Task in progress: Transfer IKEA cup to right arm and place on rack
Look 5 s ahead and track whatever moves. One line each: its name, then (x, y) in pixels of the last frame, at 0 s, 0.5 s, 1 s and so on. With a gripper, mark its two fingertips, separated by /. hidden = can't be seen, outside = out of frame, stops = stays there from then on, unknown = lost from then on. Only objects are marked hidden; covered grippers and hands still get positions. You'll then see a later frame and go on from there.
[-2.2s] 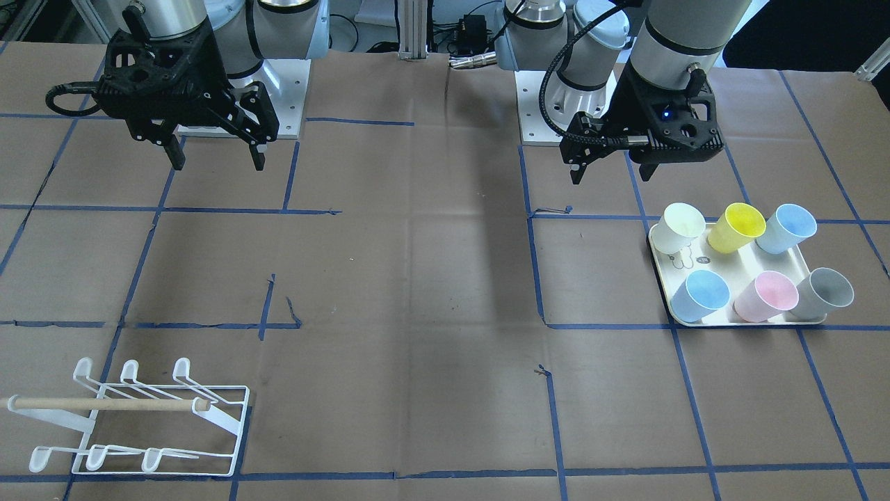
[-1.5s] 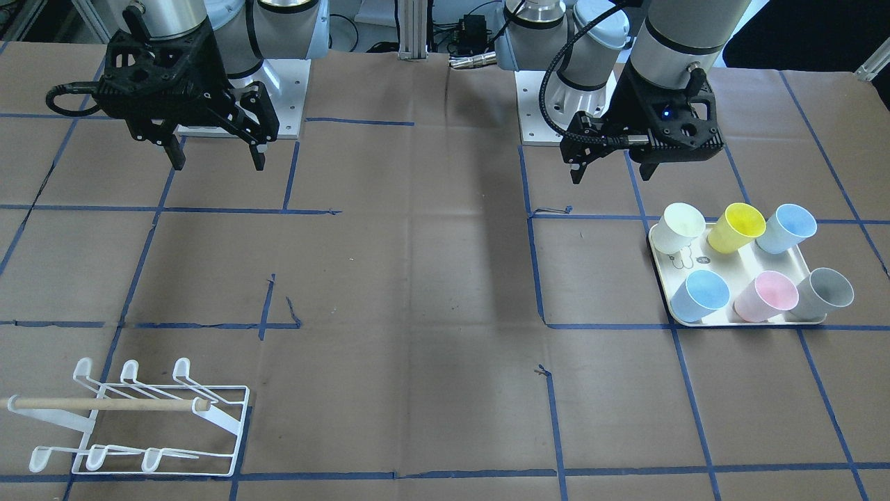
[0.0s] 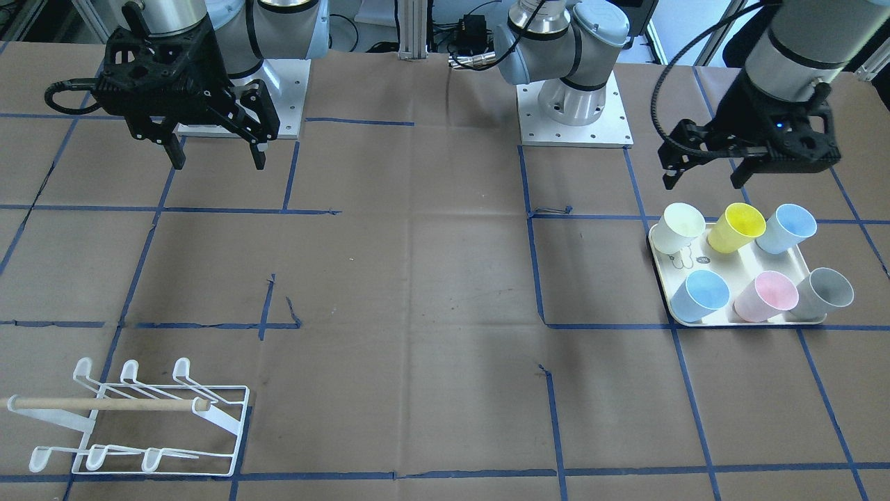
light blue cup: (699, 295) (699, 295) (699, 295) (699, 295) (699, 295) (699, 295) (704, 295) (713, 294) (723, 293) (678, 298) (588, 307)
robot's left gripper: (737, 184)/(676, 185) (775, 203)/(716, 203) (747, 253)/(693, 253) (720, 276)/(670, 276) (708, 284)/(660, 284) (707, 285)/(662, 285) (690, 288)/(685, 288) (715, 274)/(713, 274) (734, 268)/(732, 268) (653, 275)/(652, 275) (559, 277)/(558, 276)
robot's right gripper: (260, 165)/(186, 165) (259, 166)/(186, 166) (259, 166)/(186, 166) (260, 166)/(187, 166) (261, 169)/(188, 169) (257, 197)/(183, 195) (253, 234)/(186, 223) (267, 251)/(209, 244) (294, 250)/(255, 247) (337, 223)/(311, 236) (330, 209)/(325, 225)

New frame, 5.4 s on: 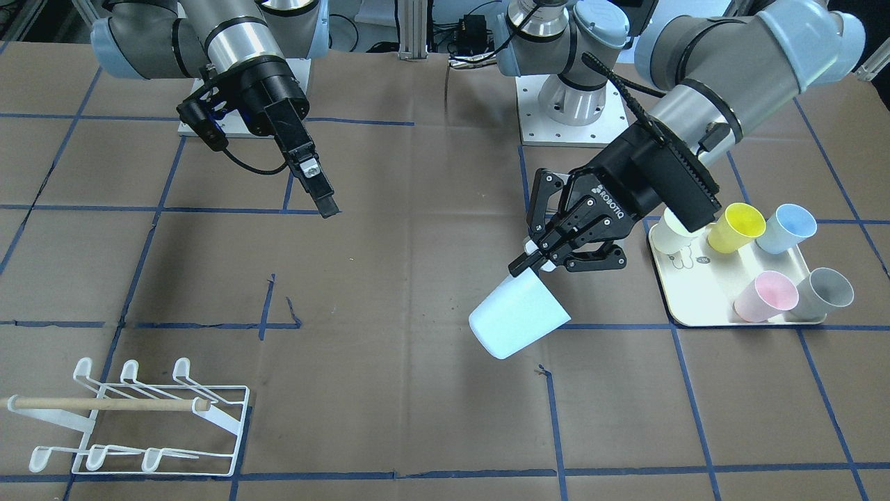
light blue cup: (519, 315) (458, 274) (426, 249) (420, 235) (414, 221) (413, 220) (413, 220) (413, 220) (415, 219) (412, 222) (408, 225)
robot's left gripper: (516, 276)/(514, 275) (464, 247)/(463, 246) (414, 208)/(413, 206) (410, 190)/(409, 189) (411, 188)/(410, 186) (412, 189)/(411, 188) (412, 189)/(411, 187) (412, 188)/(411, 186) (412, 186)/(411, 185) (423, 196)/(402, 167) (455, 209)/(412, 152)
robot's right gripper: (326, 200)/(332, 215) (339, 195)/(347, 208) (368, 186)/(373, 197) (370, 194)/(375, 204) (374, 212)/(378, 218) (384, 224)/(386, 227) (404, 232)/(402, 233) (407, 234)/(405, 235) stops

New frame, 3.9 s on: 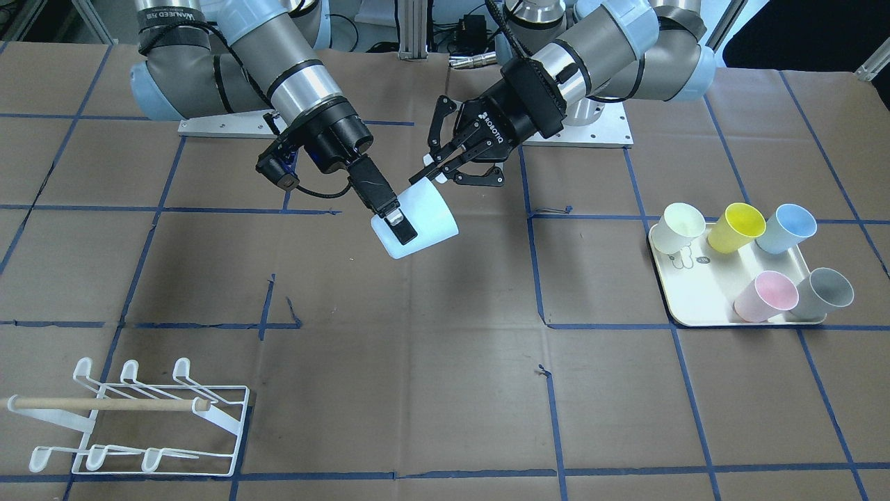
light blue cup: (416, 218) (412, 222) (408, 225) (383, 246) (316, 296) (228, 348) (141, 400) (85, 442) (103, 463) (119, 470) (132, 465)
robot's left gripper: (412, 186)/(411, 185) (422, 195)/(402, 168) (449, 207)/(407, 150) (521, 219)/(478, 168) (596, 229)/(550, 208) (637, 210)/(581, 216) (642, 186)/(580, 195) (644, 182)/(580, 185) stops
robot's right gripper: (410, 237)/(407, 238) (412, 238)/(409, 239) (410, 239)/(408, 240) (382, 271)/(375, 274) (275, 330)/(251, 335) (167, 398)/(127, 397) (106, 443)/(52, 440) (87, 479)/(31, 476) (110, 499)/(55, 496) (136, 490)/(83, 487) (152, 481)/(103, 478)

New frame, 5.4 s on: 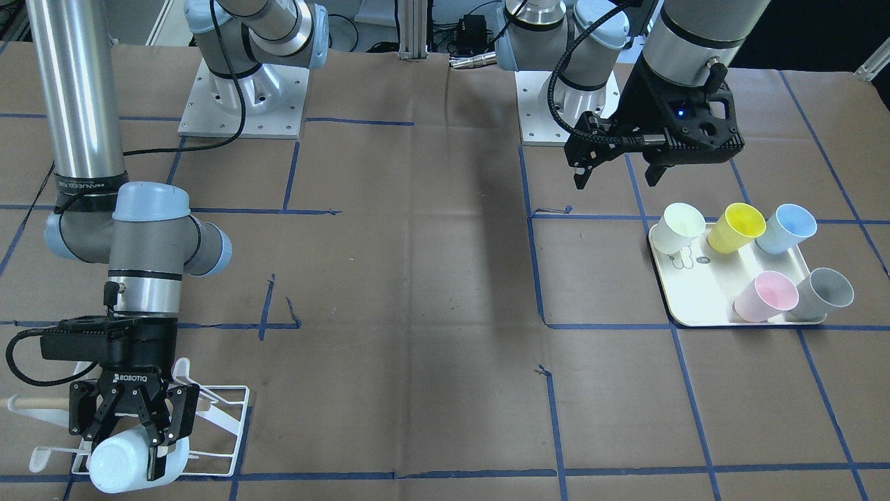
light blue cup: (138, 458) (160, 460) (169, 461) stops
white cup: (677, 228) (677, 228) (677, 228) (677, 228) (677, 228) (677, 228) (677, 228) (677, 228) (679, 229) (683, 232) (714, 232)
robot's left gripper: (646, 182)/(581, 185) (646, 182)/(581, 184) (646, 182)/(581, 184) (651, 179)/(587, 180) (704, 155)/(649, 154) (728, 152)/(679, 151) (707, 194)/(662, 194) (682, 221)/(640, 220) (684, 221)/(646, 221) (679, 224)/(665, 224) (704, 224)/(703, 224)
robot's right gripper: (153, 477)/(102, 474) (155, 466)/(83, 462) (155, 448)/(76, 447) (177, 358)/(87, 368) (248, 235)/(178, 265) (312, 202)/(277, 238) (347, 188)/(334, 222) (353, 183)/(346, 222) (352, 188)/(348, 226) stops

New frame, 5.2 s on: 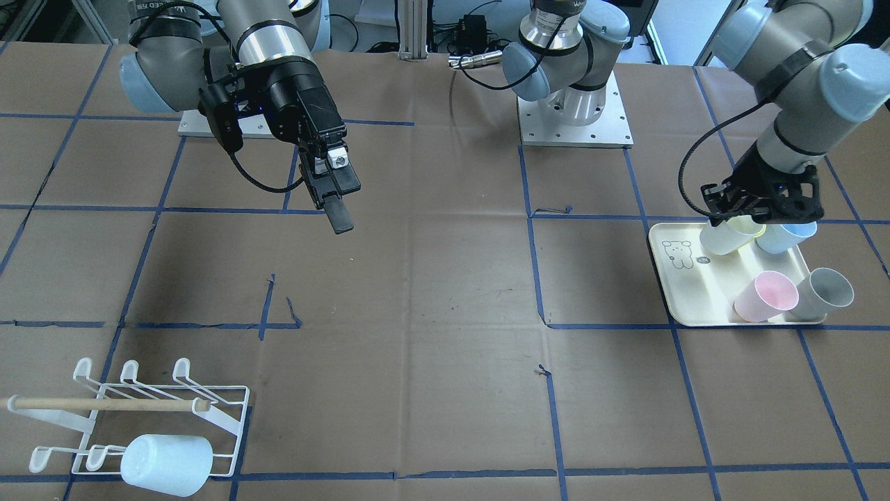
white cup: (730, 232) (686, 264) (642, 295) (593, 325) (499, 323) (447, 278) (432, 262) stops
robot's left gripper: (741, 216)/(740, 216) (767, 223)/(765, 222) (651, 256)/(649, 254) (563, 302)/(562, 300) (487, 290)/(485, 288) (431, 244)/(430, 242) (423, 230)/(421, 228) stops
robot's right gripper: (349, 192)/(345, 228) (347, 187)/(344, 226) (347, 190)/(343, 228) (348, 191)/(344, 229) (349, 194)/(344, 229) (363, 210)/(356, 232) (383, 235)/(372, 239) (408, 219)/(401, 224) (416, 235)/(408, 239) (420, 258)/(412, 259) (420, 271)/(412, 270)

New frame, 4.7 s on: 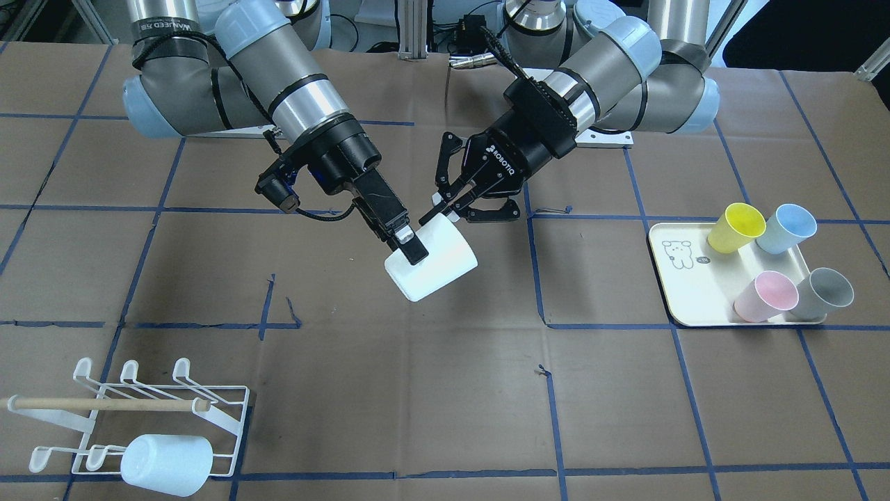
white cup: (431, 259) (432, 259) (432, 259) (434, 258) (433, 258) (433, 260) (385, 279) (284, 321) (183, 362) (87, 397) (3, 451)
robot's left gripper: (423, 228)/(421, 226) (423, 228)/(421, 226) (423, 228)/(422, 226) (424, 228)/(422, 226) (435, 238)/(418, 220) (485, 254)/(433, 199) (577, 249)/(522, 202) (654, 283)/(597, 263) (652, 231)/(595, 232) (656, 181)/(598, 188) (643, 193)/(583, 200)
robot's right gripper: (420, 263)/(412, 263) (420, 273)/(412, 271) (423, 274)/(415, 272) (426, 272)/(419, 271) (427, 270)/(420, 270) (427, 270)/(420, 270) (408, 286)/(401, 287) (294, 338)/(285, 341) (173, 385)/(140, 387) (56, 416)/outside outside

